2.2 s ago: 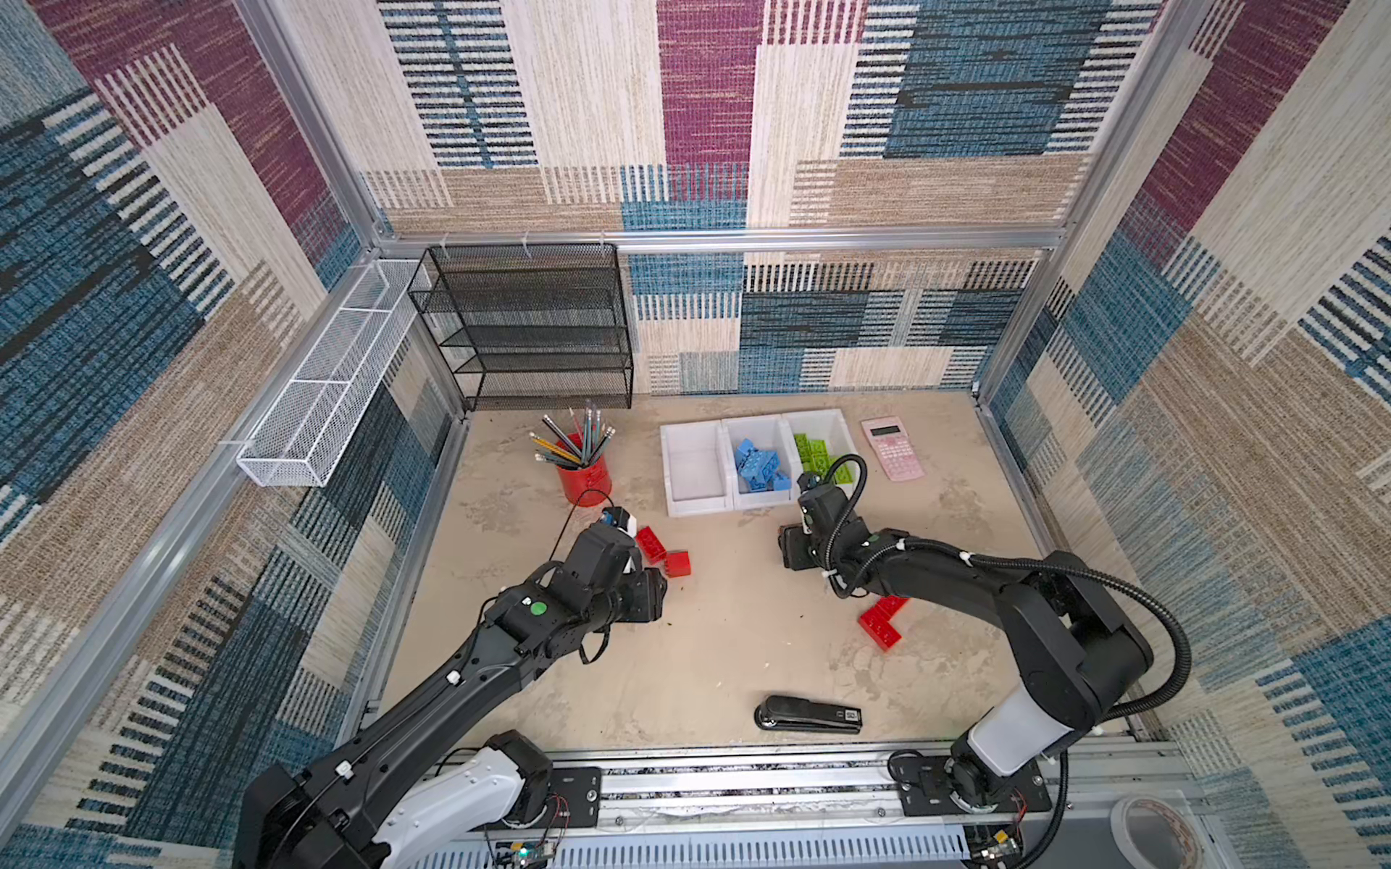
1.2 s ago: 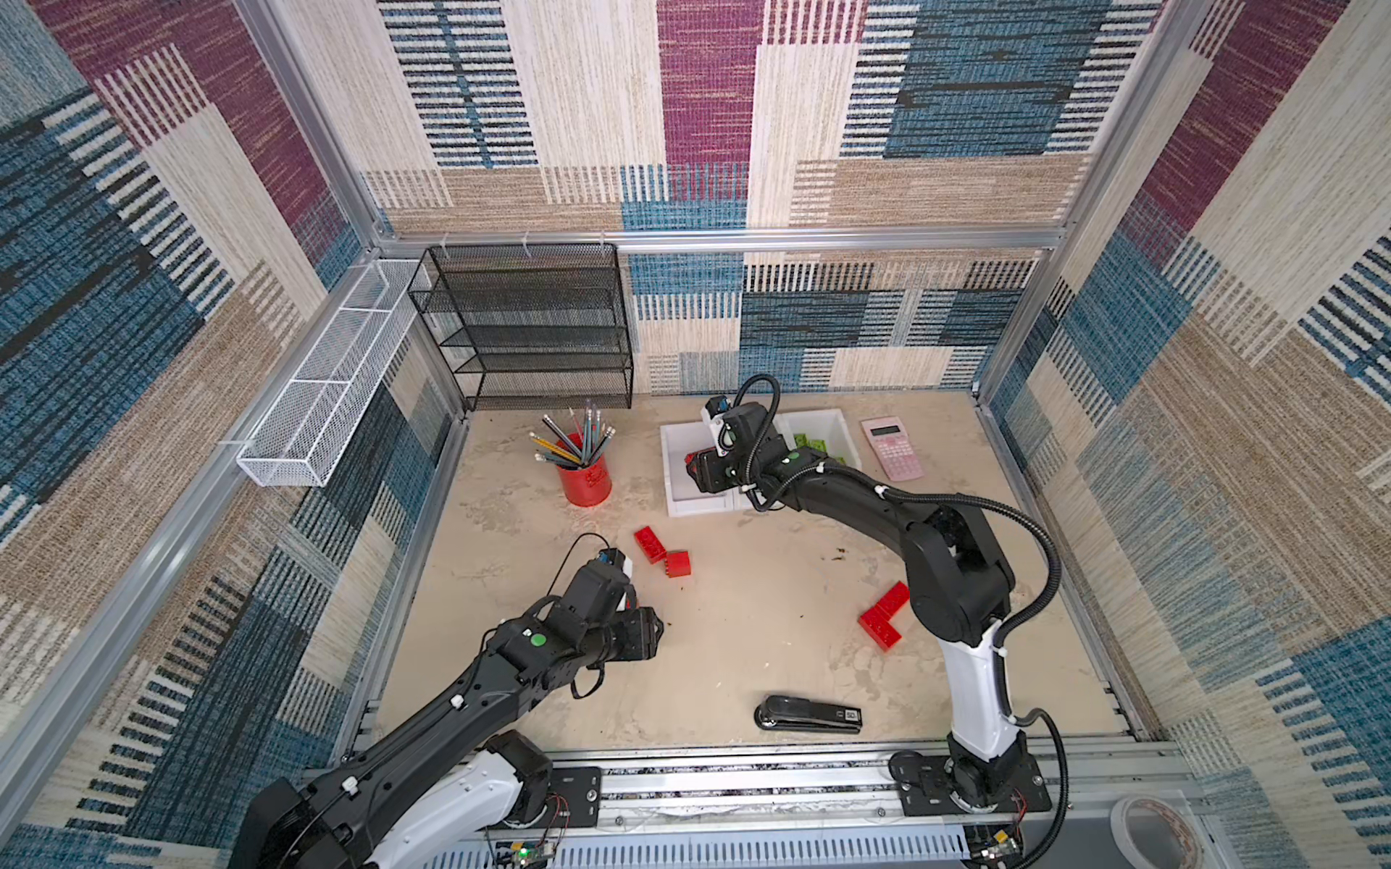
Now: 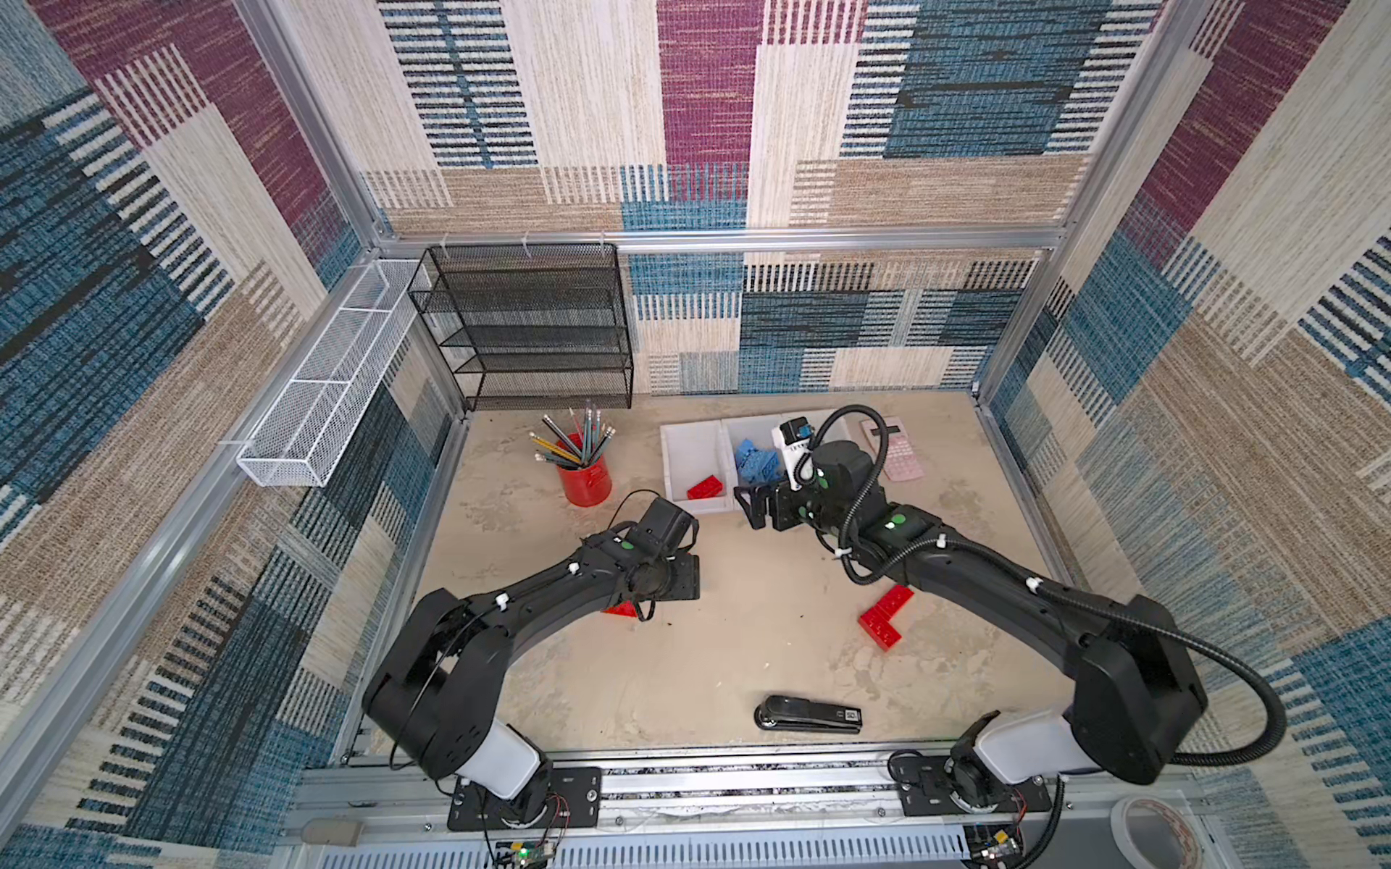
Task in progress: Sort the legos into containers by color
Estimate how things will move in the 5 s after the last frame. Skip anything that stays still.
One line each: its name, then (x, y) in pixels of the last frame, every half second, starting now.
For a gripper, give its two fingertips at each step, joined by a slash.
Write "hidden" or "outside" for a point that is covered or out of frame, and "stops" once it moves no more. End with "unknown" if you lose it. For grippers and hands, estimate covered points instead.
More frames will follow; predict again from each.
red rectangular lego brick: (893, 602) hidden (893, 602) (893, 602) hidden hidden hidden hidden hidden (839, 538) (770, 483)
left gripper: (689, 556)/(693, 593) (688, 549)/(697, 580) (688, 530)/(706, 553) (695, 491)/(717, 510) (695, 465)/(719, 478) (689, 458)/(719, 471) (695, 478)/(704, 515) (686, 518)/(692, 556) (674, 552)/(678, 591) (651, 567)/(653, 607) (627, 588)/(629, 629)
right gripper: (752, 526)/(735, 491) (791, 568)/(773, 526) (801, 584)/(783, 540) (807, 595)/(791, 553) (822, 607)/(812, 569) (845, 604)/(848, 571) (861, 606)/(867, 576) (862, 609)/(870, 579) (860, 603)/(869, 575) (836, 560)/(843, 534) (777, 505)/(769, 479)

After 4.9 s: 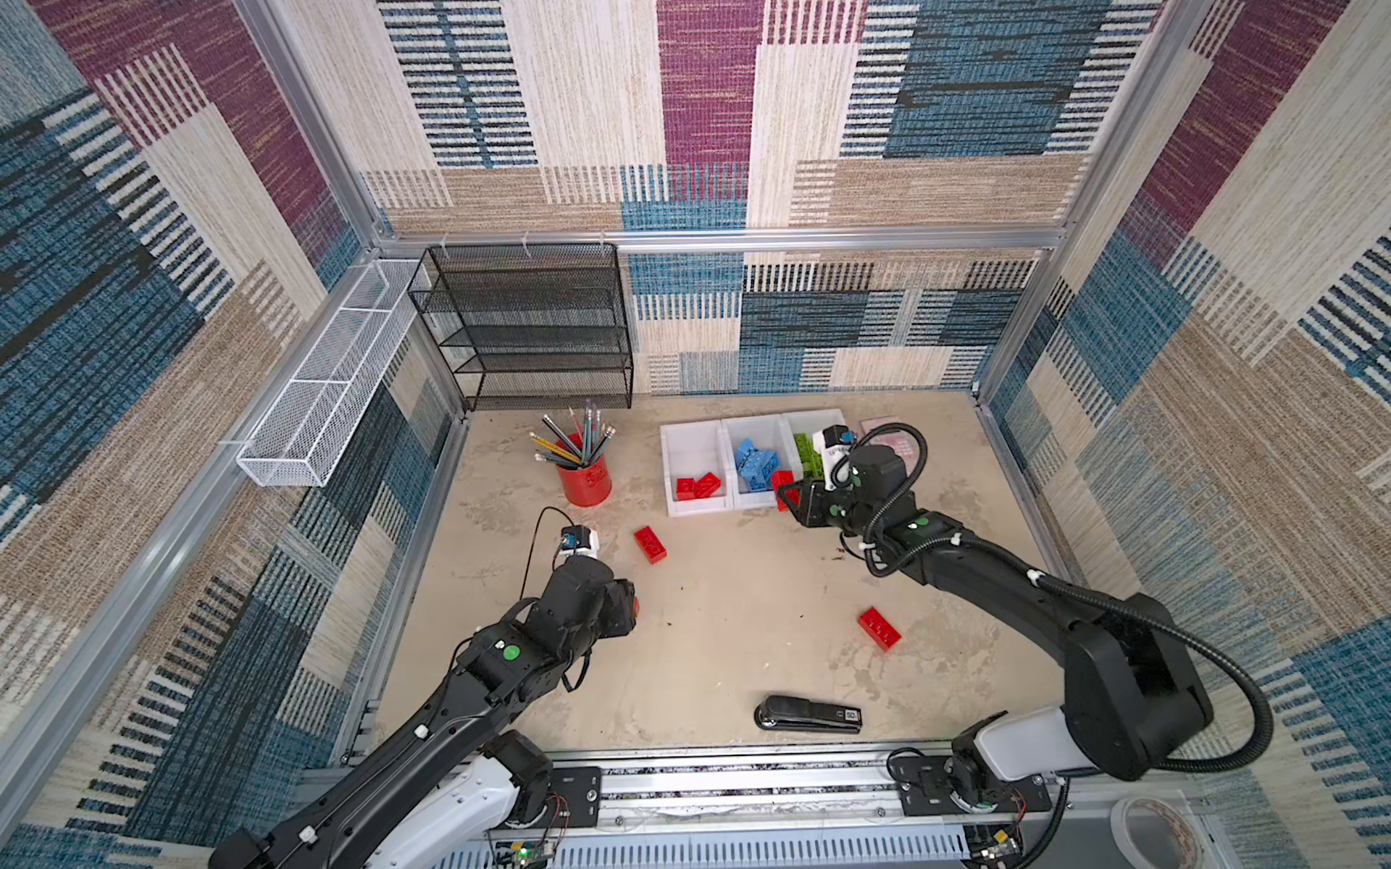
red rectangular lego brick: (785, 491) (721, 463) (699, 471) (685, 461) (685, 461) (685, 461) (685, 461) (685, 461) hidden hidden (685, 461)
red rectangular lego brick: (617, 604) (617, 604) (617, 604) hidden hidden hidden hidden hidden hidden hidden (704, 465)
left gripper: (628, 584)/(630, 626) (622, 599)/(626, 640) (623, 605)/(630, 645) (630, 606)/(641, 642) (636, 593)/(648, 625) (643, 581)/(656, 608) (647, 571)/(660, 596) (667, 523)/(680, 546) (687, 467)/(703, 487) (692, 448)/(712, 464) (687, 445)/(709, 463)
right gripper: (791, 513)/(782, 487) (732, 480)/(722, 454) (716, 472)/(699, 446) (726, 479)/(706, 452) (749, 504)/(727, 475) (771, 529)/(748, 497) (787, 553)/(763, 519) (799, 574)/(774, 538) (813, 593)/(789, 554) (823, 606)/(799, 567) (833, 609)/(815, 573)

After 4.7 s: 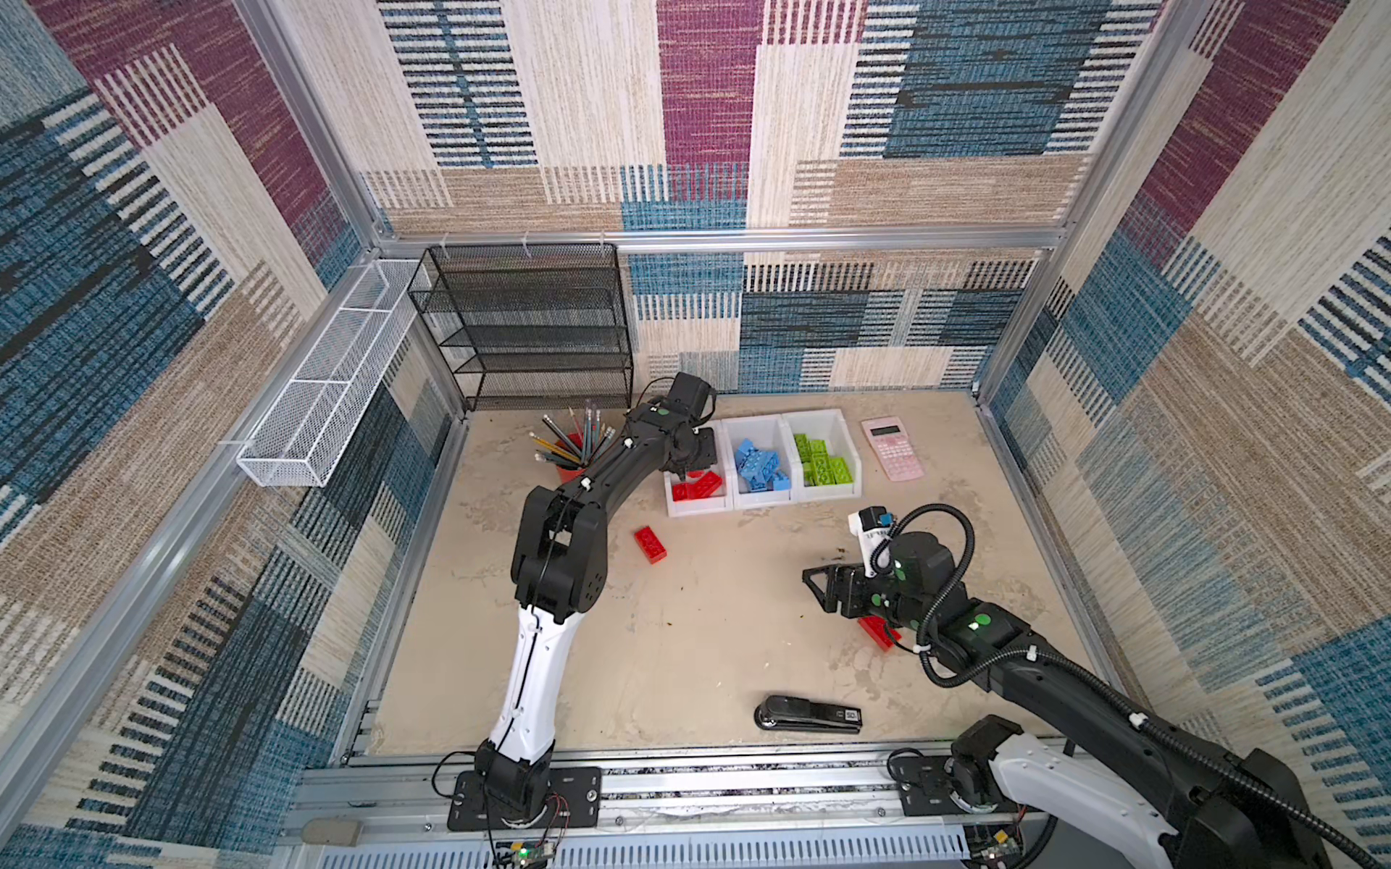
red rectangular lego brick: (878, 628) (878, 628) (877, 631) (873, 633) (865, 635) (857, 637) (852, 637) (837, 630) (793, 582) (746, 506) (708, 446)
left gripper: (691, 448)/(713, 463) (685, 443)/(706, 463) (683, 480)/(695, 509) (681, 508)/(687, 543) (678, 524)/(683, 560) (675, 540)/(679, 577) (676, 554)/(676, 591) (677, 564)/(675, 601) (671, 571)/(668, 610) (659, 592)/(658, 630) (650, 608)/(650, 645)
right gripper: (826, 610)/(802, 571) (837, 608)/(824, 574) (848, 622)/(841, 591) (850, 631)/(848, 603) (839, 633)/(837, 605) (830, 634)/(830, 607) (829, 635)/(837, 612) (822, 630)/(839, 620) (778, 583)/(796, 573) (732, 509)/(742, 492) (695, 450)/(699, 428)

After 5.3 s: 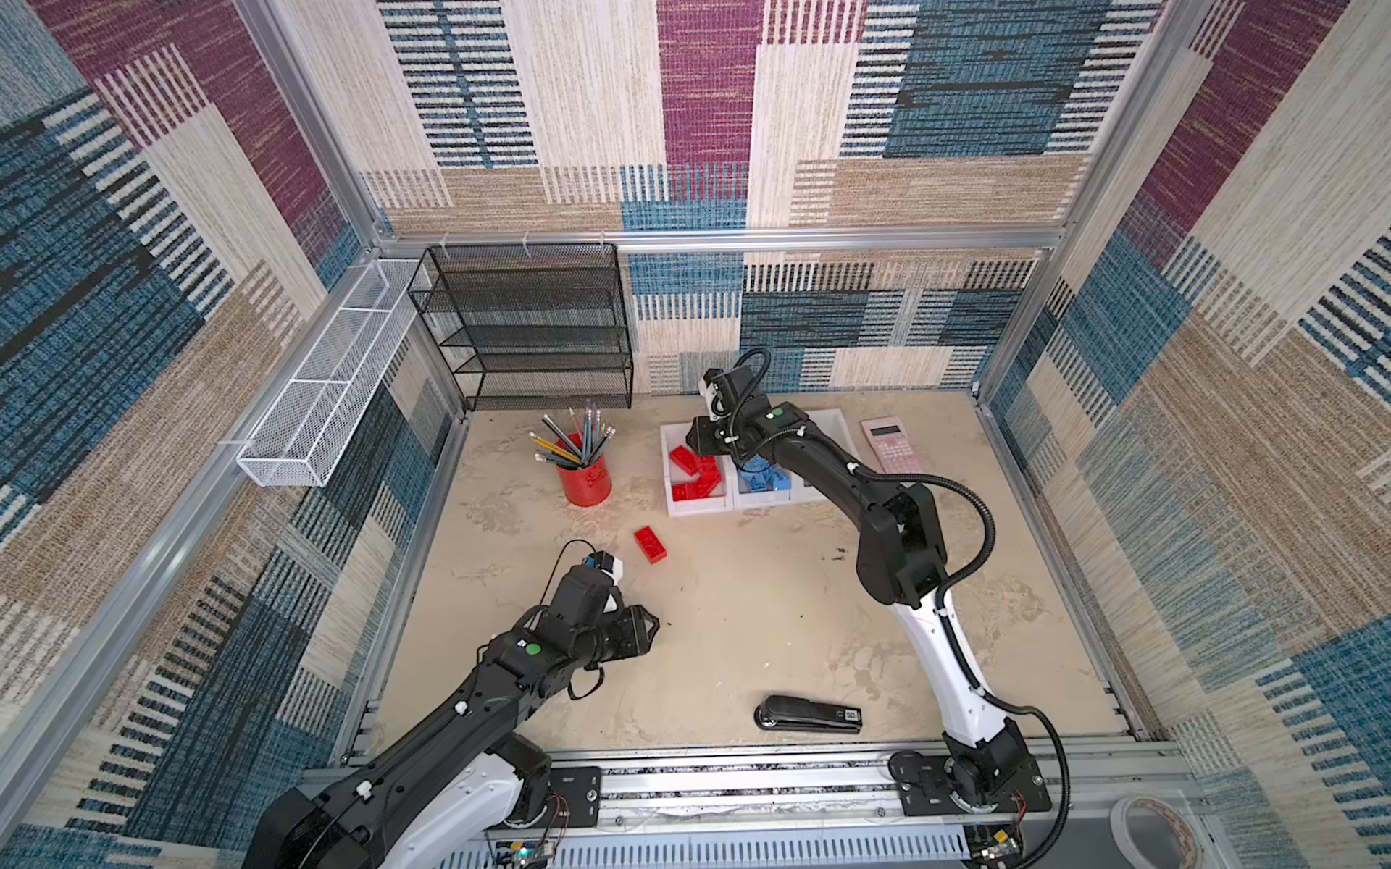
red rectangular lego brick: (706, 448) (690, 466) (682, 471) (680, 471) hidden hidden hidden hidden (680, 471) stops
red rectangular lego brick: (650, 543) (650, 543) (650, 543) hidden (656, 545) (655, 541) hidden hidden (701, 462) stops
left gripper: (650, 608)/(650, 645) (649, 600)/(651, 638) (657, 567)/(664, 605) (665, 537)/(676, 572) (659, 534)/(676, 556) (655, 530)/(675, 547) (666, 500)/(686, 516) (685, 460)/(705, 474) (693, 449)/(717, 458) (689, 447)/(721, 453) (667, 470)/(695, 481)
right gripper: (693, 450)/(698, 428) (708, 455)/(700, 429) (752, 501)/(733, 470) (796, 559)/(772, 519) (808, 577)/(784, 533) (813, 584)/(789, 537) (814, 583)/(790, 536) (814, 582)/(790, 535) (809, 581)/(787, 536) (810, 575)/(793, 529) (825, 559)/(823, 513)

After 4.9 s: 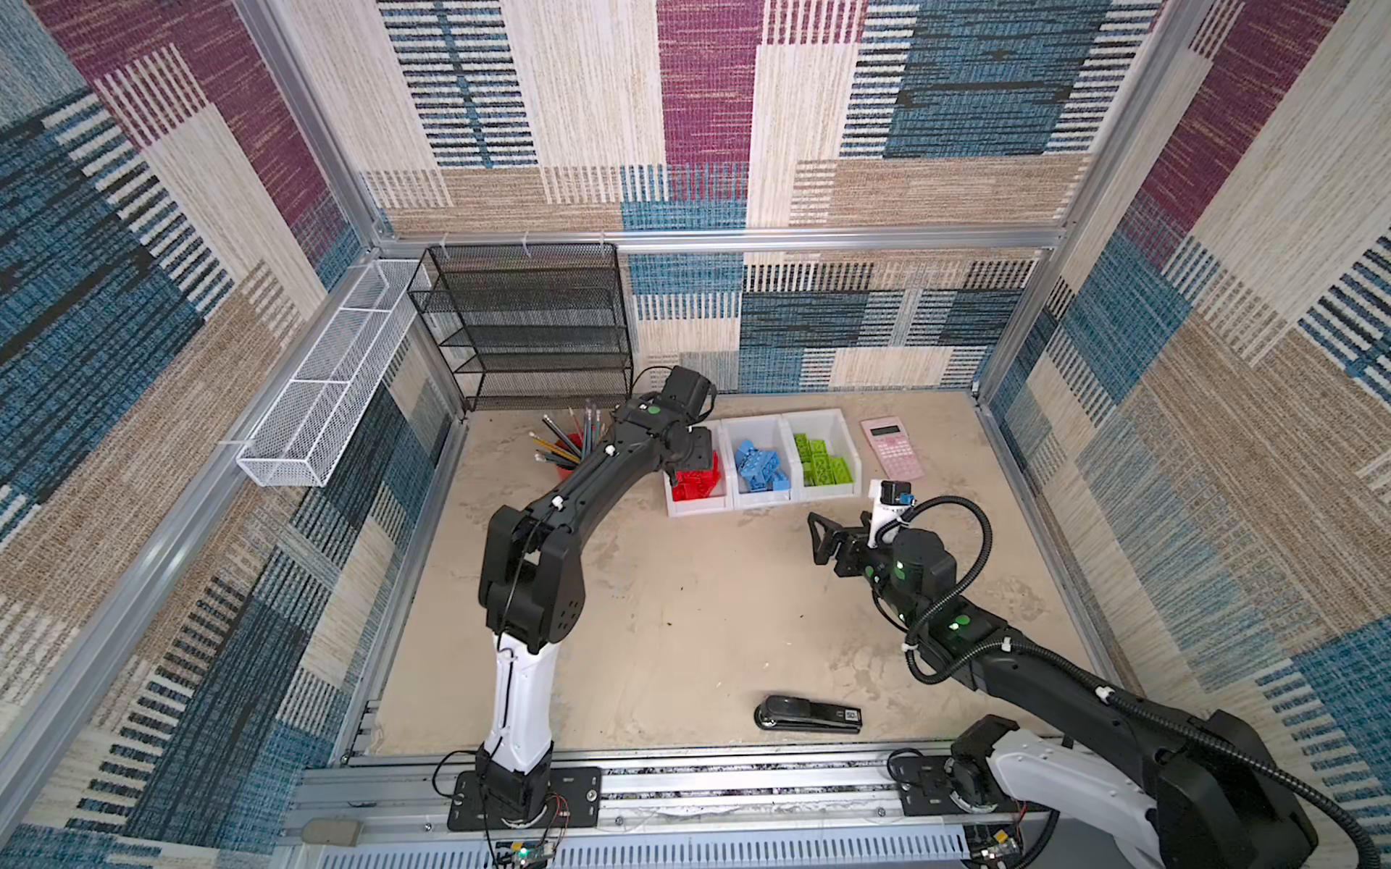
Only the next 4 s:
left gripper: (680, 454)/(709, 465) (613, 534)/(639, 543) (574, 565)/(600, 571) (553, 540)/(580, 544) (538, 539)/(582, 540) (515, 542)/(590, 537) (505, 521)/(576, 515) stops
right gripper: (817, 563)/(811, 515) (859, 545)/(872, 504) (896, 524)/(913, 487) (889, 531)/(904, 494) (889, 546)/(902, 506) (889, 575)/(899, 529) (891, 545)/(904, 498) stops

